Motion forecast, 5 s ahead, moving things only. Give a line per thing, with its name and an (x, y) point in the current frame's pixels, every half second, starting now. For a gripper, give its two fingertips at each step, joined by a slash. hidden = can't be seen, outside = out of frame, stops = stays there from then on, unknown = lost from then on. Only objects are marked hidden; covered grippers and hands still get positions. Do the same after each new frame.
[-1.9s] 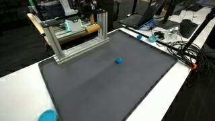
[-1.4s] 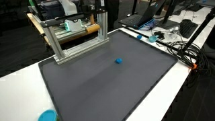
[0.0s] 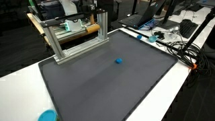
gripper: (86, 1)/(98, 0) (86, 2)/(98, 0) (85, 3)/(97, 1) (86, 7)/(98, 4) (86, 9)/(97, 6) (87, 9)/(96, 7) (87, 9)/(94, 8) stops

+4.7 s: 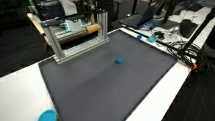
wooden hand roller: (93, 23) (93, 23) (102, 23) (110, 30) (118, 38) (124, 41) (125, 46) (122, 49) (119, 50) (119, 51) (119, 52)
gripper: (88, 9)/(94, 8) (88, 9)/(94, 8) (97, 7)/(103, 6) (111, 18)/(117, 17) (117, 24)/(123, 23) (123, 28)/(129, 27) (125, 34)/(130, 33) (122, 37)/(127, 35) (119, 38)/(124, 37) (121, 39)/(126, 38) (118, 41)/(124, 39)

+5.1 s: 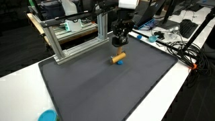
wooden hand roller: (119, 52) (119, 52) (121, 54) (123, 56) (124, 57) (122, 56) (119, 55) (114, 53) (114, 53) (117, 54) (121, 49)
blue dough lump: (120, 62) (120, 62) (121, 63) (122, 64) (122, 65) (121, 64) (119, 62) (114, 57) (114, 56) (117, 59) (121, 58)
gripper: (118, 41)/(124, 40) (118, 42)/(124, 40) (121, 44)/(127, 42) (124, 46)/(130, 44) (123, 47)/(129, 45) (121, 46)/(127, 44) (121, 45)/(126, 44) (115, 46)/(120, 45) (115, 46)/(121, 44) (118, 46)/(124, 45) (122, 39)/(129, 38)

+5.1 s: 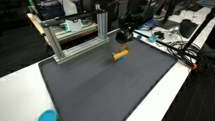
wooden hand roller: (122, 49) (117, 52) (111, 57) (112, 54) (118, 51) (119, 54) (115, 56) (115, 53) (115, 53) (115, 58) (113, 57)
blue dough lump: (121, 58) (116, 61) (110, 64) (111, 61) (117, 57) (118, 62) (115, 63) (115, 58) (115, 59) (114, 66) (113, 62)
gripper: (122, 37)/(129, 36) (118, 41)/(125, 40) (112, 49)/(118, 48) (112, 46)/(118, 45) (117, 44)/(124, 42) (119, 44)/(125, 42) (116, 49)/(122, 48) (115, 45)/(121, 43) (119, 46)/(125, 44) (117, 47)/(124, 46) (116, 49)/(122, 48)

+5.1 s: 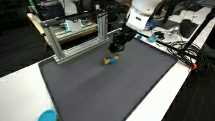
wooden hand roller: (113, 56) (112, 50) (119, 49) (122, 50) (123, 58) (122, 58) (120, 59) (118, 57) (120, 53) (122, 50) (124, 48)
blue dough lump: (113, 61) (109, 52) (119, 54) (121, 57) (122, 64) (121, 64) (120, 65) (118, 64) stops
gripper: (115, 48)/(121, 47) (112, 45)/(118, 43) (119, 42)/(125, 39) (122, 43)/(128, 41) (124, 50)/(130, 48) (124, 50)/(130, 48) (122, 51)/(128, 50) (121, 47)/(127, 46) (126, 38)/(131, 36) (132, 35)/(134, 31) (129, 37)/(129, 32)

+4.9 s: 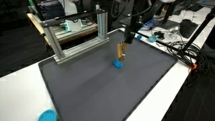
wooden hand roller: (123, 48) (125, 48) (124, 47) (122, 48) (124, 52) (125, 53) (123, 52) (119, 56) (117, 57) stops
gripper: (129, 37)/(129, 32) (131, 38)/(130, 33) (129, 34)/(125, 28) (126, 35)/(121, 30) (133, 41)/(127, 37) (128, 42)/(123, 37) (127, 42)/(122, 37) (122, 47)/(118, 42) (119, 49)/(115, 44) stops

